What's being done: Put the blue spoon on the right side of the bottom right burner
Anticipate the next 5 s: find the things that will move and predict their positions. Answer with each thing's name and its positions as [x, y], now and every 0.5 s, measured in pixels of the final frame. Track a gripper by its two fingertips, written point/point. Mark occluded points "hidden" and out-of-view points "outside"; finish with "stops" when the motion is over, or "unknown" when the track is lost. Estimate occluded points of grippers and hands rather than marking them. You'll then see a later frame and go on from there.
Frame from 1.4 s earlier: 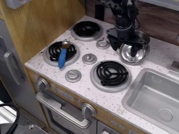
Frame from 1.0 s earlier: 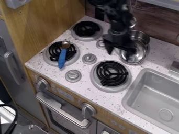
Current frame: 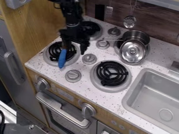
blue-handled spoon: [63, 54] [63, 54] [63, 54] [63, 55] [63, 56] [62, 58] [72, 56] [110, 57] [128, 76] [127, 76] [126, 76]
black robot gripper: [67, 49]/[83, 55] [63, 55]/[77, 59] [60, 57]/[74, 61] [60, 58]/[73, 61] [59, 59]/[70, 62] [58, 60]/[67, 63] [68, 58]/[74, 61] [105, 59]/[112, 62] [123, 77]/[130, 81] [122, 77]/[129, 81] [120, 78]/[128, 82]

